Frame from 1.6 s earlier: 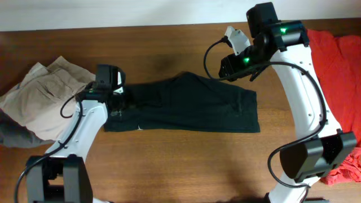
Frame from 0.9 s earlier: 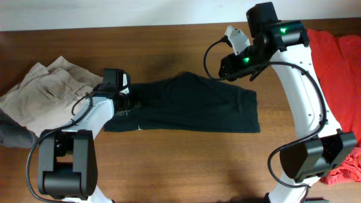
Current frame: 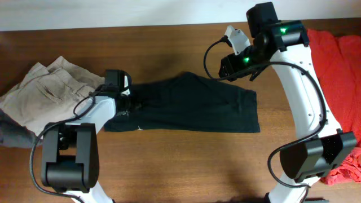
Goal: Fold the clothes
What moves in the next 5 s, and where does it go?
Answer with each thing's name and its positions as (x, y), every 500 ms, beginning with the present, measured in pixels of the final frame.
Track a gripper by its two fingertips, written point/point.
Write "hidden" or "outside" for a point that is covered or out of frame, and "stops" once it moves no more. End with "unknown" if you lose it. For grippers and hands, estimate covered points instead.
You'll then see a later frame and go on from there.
robot's left gripper: (135, 105)/(139, 103) (132, 104)/(132, 104) (124, 103)/(124, 103) (123, 104)/(123, 104) (124, 103)/(124, 103) (124, 103)/(124, 103) (124, 103)/(124, 103) (124, 103)/(124, 103) (124, 104)/(124, 104) (116, 104)/(116, 104) (106, 103)/(114, 100)
robot's right gripper: (221, 75)/(232, 71) (223, 75)/(235, 70) (224, 75)/(236, 70) (244, 82)/(259, 83) (234, 102)/(247, 107) (231, 103)/(242, 108) (233, 104)/(244, 110) (237, 105)/(238, 105) (250, 108)/(250, 108) stops

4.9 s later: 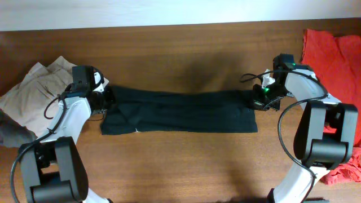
dark green T-shirt: (179, 111) (179, 111) (179, 111) (179, 111) (179, 111) (179, 111) (179, 111) (179, 111) (179, 111) (180, 112) (188, 112)
robot's left gripper: (108, 103)/(115, 100) (105, 103)/(105, 103) (101, 96)/(108, 93) (122, 98)/(132, 97) (110, 109)/(121, 105) (112, 113)/(125, 109) (106, 113)/(118, 108) (107, 114)/(118, 109) (118, 110)/(128, 107) (126, 113)/(127, 113) (134, 107)/(135, 107)
robot's right gripper: (250, 108)/(251, 108) (251, 108)/(251, 108) (256, 90)/(273, 96) (259, 92)/(275, 99) stops

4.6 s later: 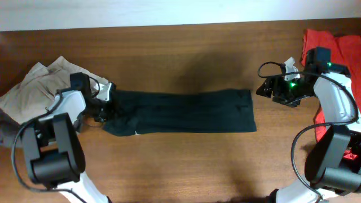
dark green T-shirt: (180, 112) (190, 112) (198, 112) stops
robot's left gripper: (125, 113)/(125, 113) (139, 109)/(140, 109) (162, 111)/(163, 112) (169, 107)/(176, 108) (181, 97)/(195, 102) (153, 103)/(166, 104) (180, 97)/(181, 97) (178, 97)/(187, 99) (189, 111)/(193, 113) (193, 115)/(196, 117) (179, 111)/(184, 113)

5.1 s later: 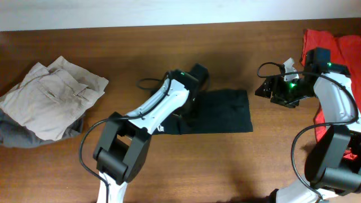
dark green T-shirt: (200, 111) (200, 111) (200, 111) (200, 111) (199, 111) (199, 111) (199, 111) (201, 111) (204, 110) (201, 110) (190, 110)
robot's left gripper: (183, 116)/(188, 118) (208, 131)/(212, 134) (163, 90)/(171, 93) (136, 78)/(146, 80) (117, 67)/(135, 69) (115, 70)/(134, 72) (112, 70)/(131, 72) (112, 70)/(131, 72) (107, 69)/(127, 71) (81, 70)/(107, 71) (77, 71)/(103, 72)
robot's right gripper: (256, 93)/(271, 100) (257, 94)/(271, 100) (256, 101)/(271, 107) (245, 108)/(255, 112) (231, 107)/(239, 110) (239, 108)/(247, 112) (246, 103)/(254, 107) (237, 107)/(241, 110) (246, 106)/(246, 106) (237, 102)/(237, 102) (211, 101)/(211, 101)

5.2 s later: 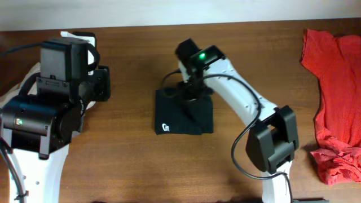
robot's left gripper: (76, 72)/(102, 73) (75, 73)/(101, 73) (75, 73)/(101, 74) (75, 74)/(101, 75) (75, 76)/(101, 77) (73, 76)/(100, 77) (71, 80)/(101, 81) (71, 81)/(101, 83) (79, 91)/(109, 93) (50, 108)/(88, 108) (72, 102)/(106, 106)
robot's right gripper: (190, 101)/(190, 101) (163, 102)/(164, 102) (151, 107)/(160, 104) (198, 99)/(198, 99) (171, 127)/(171, 127) (186, 110)/(186, 110) (190, 106)/(190, 106) (160, 133)/(160, 133) (188, 105)/(188, 105) (169, 108)/(169, 108) (164, 123)/(164, 123)

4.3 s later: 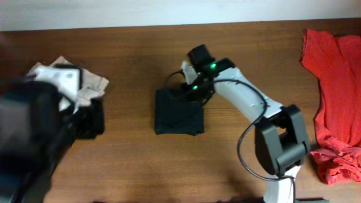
dark green T-shirt: (179, 111) (179, 111) (179, 111) (178, 110) (173, 110) (169, 109) (168, 108) (168, 108) (168, 108) (168, 108) (169, 106)
robot's left gripper: (67, 99)/(101, 99) (49, 109)/(87, 109) (119, 87)/(143, 95) (158, 99)/(167, 103) (150, 100)/(160, 103) (135, 96)/(152, 101) (141, 86)/(147, 87) (140, 91)/(145, 92) (126, 95)/(138, 98) (132, 103)/(149, 102) (146, 103)/(151, 102)
robot's right gripper: (183, 102)/(183, 102) (157, 125)/(157, 125) (195, 85)/(195, 84) (192, 101)/(192, 101) (197, 107)/(197, 107) (210, 109)/(211, 109) (189, 83)/(189, 83) (174, 95)/(175, 95) (202, 100)/(202, 100) (206, 88)/(206, 88) (211, 91)/(211, 91)

